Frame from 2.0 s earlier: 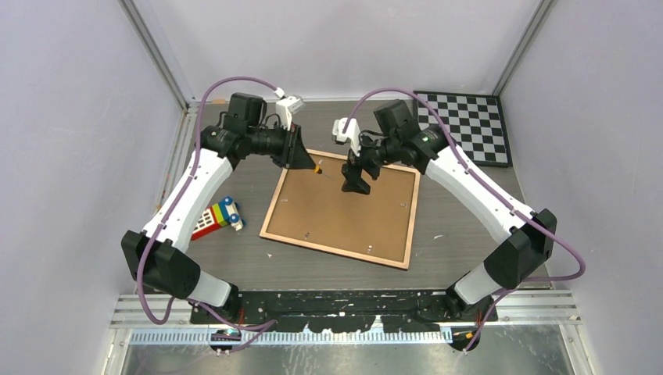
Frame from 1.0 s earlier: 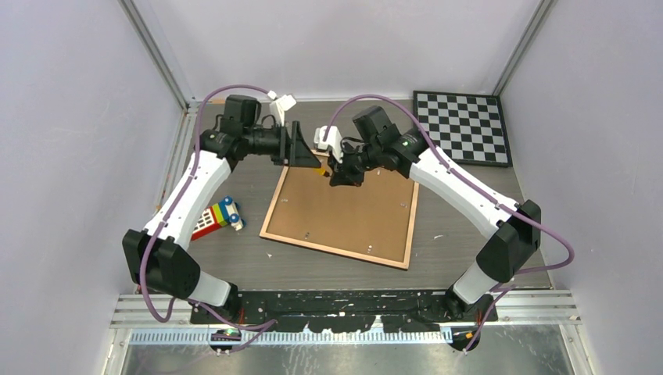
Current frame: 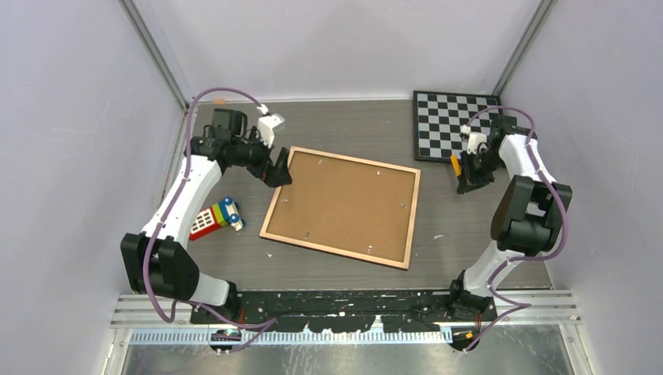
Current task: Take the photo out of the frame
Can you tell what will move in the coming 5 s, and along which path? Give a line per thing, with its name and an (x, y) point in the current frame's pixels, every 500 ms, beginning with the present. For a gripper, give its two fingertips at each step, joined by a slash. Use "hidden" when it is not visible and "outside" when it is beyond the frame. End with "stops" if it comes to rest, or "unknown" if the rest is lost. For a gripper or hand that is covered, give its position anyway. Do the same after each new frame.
black wooden picture frame: (344, 205) (344, 205) (344, 205) (344, 205) (344, 205) (344, 201) (344, 195) (343, 190) (340, 182) stops
brown backing board: (344, 205) (344, 205) (344, 205) (344, 205) (344, 205) (344, 201) (344, 195) (343, 190) (340, 181) stops
robot's left gripper: (273, 164)/(292, 180) (287, 198)/(292, 226) (302, 206)/(302, 234) (319, 222)/(315, 246) (334, 241)/(329, 256) (331, 246)/(330, 248) (330, 232)/(330, 235) (333, 225)/(333, 227) (331, 212)/(332, 217) (330, 207)/(328, 231) (334, 203)/(331, 218)
robot's right gripper: (459, 192)/(460, 192) (467, 206)/(467, 206) (466, 193)/(473, 193) (461, 191)/(479, 191) (454, 165)/(477, 169) (436, 169)/(454, 181) (418, 185)/(429, 203) (403, 202)/(413, 219) (400, 206)/(402, 211) stops

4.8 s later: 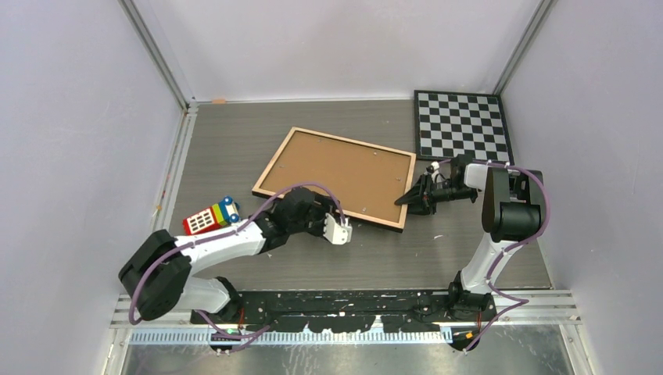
black wooden picture frame: (339, 178) (338, 178) (335, 177) (329, 178) (330, 184) (330, 194) (317, 179) (324, 190) (328, 197) (328, 202) (329, 204)
brown backing board: (339, 177) (338, 177) (335, 176) (329, 173) hidden hidden hidden (324, 196) (327, 204) stops
mountain landscape photo: hidden hidden hidden hidden hidden (330, 196) (317, 180) (324, 191) (329, 198) (329, 204) (330, 206)
robot's left gripper: (332, 199)/(330, 218) (336, 200)/(334, 206) (335, 192)/(333, 199) (335, 175)/(334, 183) (338, 174)/(339, 182) (343, 164)/(346, 169) (301, 141)/(306, 140) (291, 166)/(296, 163) (289, 182)/(294, 178) (284, 193)/(290, 187) (280, 195)/(294, 181)
robot's right gripper: (397, 204)/(399, 210) (395, 205)/(398, 212) (394, 195)/(401, 213) (418, 163)/(428, 184) (419, 163)/(430, 183) (418, 172)/(430, 192) (417, 176)/(430, 196) (415, 182)/(428, 202) (400, 195)/(417, 212) (391, 193)/(410, 207) (390, 194)/(409, 208)

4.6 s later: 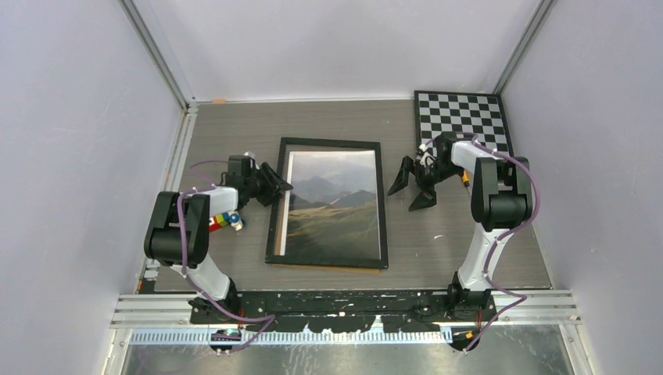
black wooden picture frame: (328, 203) (329, 204) (330, 206) (330, 206) (330, 206) (334, 202) (340, 196) (345, 189) (337, 187) (330, 175) (329, 172)
brown backing board: (328, 208) (329, 209) (329, 209) (329, 209) (329, 209) (331, 206) (334, 200) (337, 194) (334, 191) (328, 184) (327, 183)
mountain landscape photo: (329, 205) (330, 206) (330, 207) (330, 207) (330, 207) (333, 204) (338, 198) (342, 191) (337, 188) (329, 180) (328, 179)
robot's left gripper: (282, 195)/(290, 187) (277, 196)/(293, 182) (264, 186)/(288, 185) (309, 230)/(308, 262) (331, 244)/(326, 276) (361, 225)/(359, 255) (344, 232)/(342, 258) (327, 244)/(327, 248) (319, 239)/(320, 244) (316, 226)/(316, 231) (315, 221)/(316, 226)
robot's right gripper: (390, 194)/(409, 208) (390, 194)/(409, 208) (389, 197)/(408, 212) (390, 199)/(408, 214) (390, 197)/(408, 213) (397, 194)/(415, 210) (396, 199)/(411, 214) (393, 208)/(406, 222) (392, 211)/(404, 223) (391, 204)/(404, 216) (391, 204)/(404, 216)

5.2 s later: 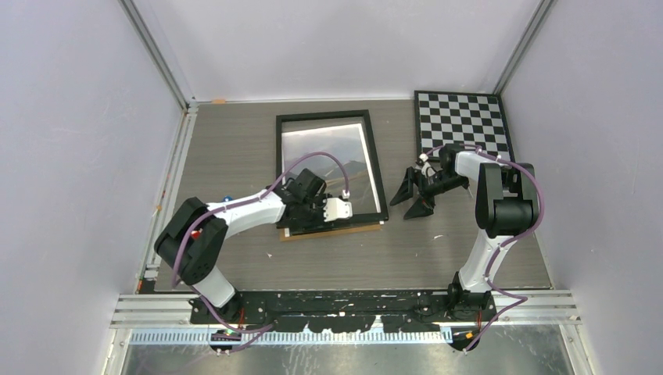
black wooden picture frame: (329, 171) (329, 171) (329, 171) (329, 171) (328, 170) (328, 169) (328, 169) (328, 165) (328, 159) stops
robot's left gripper: (316, 214)/(316, 226) (317, 209)/(317, 229) (312, 206)/(315, 227) (308, 207)/(310, 230) (310, 206)/(311, 231) (314, 203)/(315, 228) (315, 200)/(317, 225) (317, 203)/(317, 228) (317, 197)/(319, 222) (317, 188)/(321, 212) (313, 187)/(317, 213)
robot's right gripper: (391, 204)/(404, 216) (391, 208)/(401, 217) (375, 224)/(378, 225) (367, 228)/(367, 228) (365, 229)/(365, 229) (365, 228)/(365, 228) (365, 228)/(366, 228) (366, 228)/(366, 228) (366, 228)/(366, 228) (366, 228)/(366, 228) (361, 213)/(375, 212)

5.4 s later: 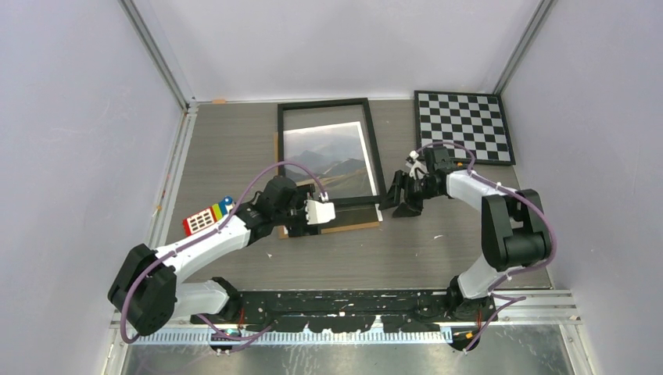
mountain landscape photo: (327, 176) (327, 176) (327, 176) (327, 176) (327, 176) (327, 175) (327, 173) (327, 173) (327, 177) (327, 188) (321, 200)
robot's left gripper: (306, 197)/(310, 224) (304, 199)/(308, 225) (303, 200)/(307, 226) (324, 212)/(325, 235) (349, 213)/(351, 232) (363, 203)/(366, 221) (360, 204)/(362, 215) (350, 208)/(352, 216) (346, 216)/(346, 216) (343, 223)/(343, 224) (334, 216)/(334, 217)
robot's right gripper: (379, 208)/(391, 215) (374, 210)/(382, 217) (376, 212)/(379, 215) (377, 213)/(377, 213) (376, 212)/(376, 212) (377, 207)/(377, 207) (379, 205)/(379, 205) (380, 205)/(380, 205) (377, 203)/(383, 209) (387, 200)/(395, 207) (389, 198)/(398, 204)

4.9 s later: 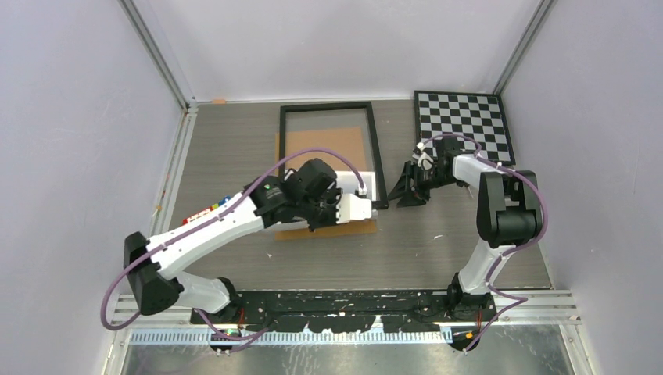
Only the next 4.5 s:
mountain landscape photo: (325, 199) (301, 202) (283, 176) (292, 118) (302, 90) (325, 138) (326, 146) (328, 157) stops
robot's left gripper: (336, 220)/(336, 220) (301, 191)/(301, 192) (254, 145)/(255, 146) (257, 61)/(257, 62) (315, 86)/(315, 87) (334, 153)/(334, 154) (340, 169)/(340, 169) (329, 164)/(337, 182) (255, 162)/(277, 164) (261, 183)/(282, 178)
robot's right gripper: (389, 198)/(397, 204) (391, 189)/(401, 194) (392, 172)/(402, 178) (403, 173)/(414, 180) (409, 176)/(420, 183) (409, 178)/(419, 185) (409, 177)/(419, 184) (406, 170)/(418, 178) (380, 154)/(395, 160) (370, 164)/(384, 168)

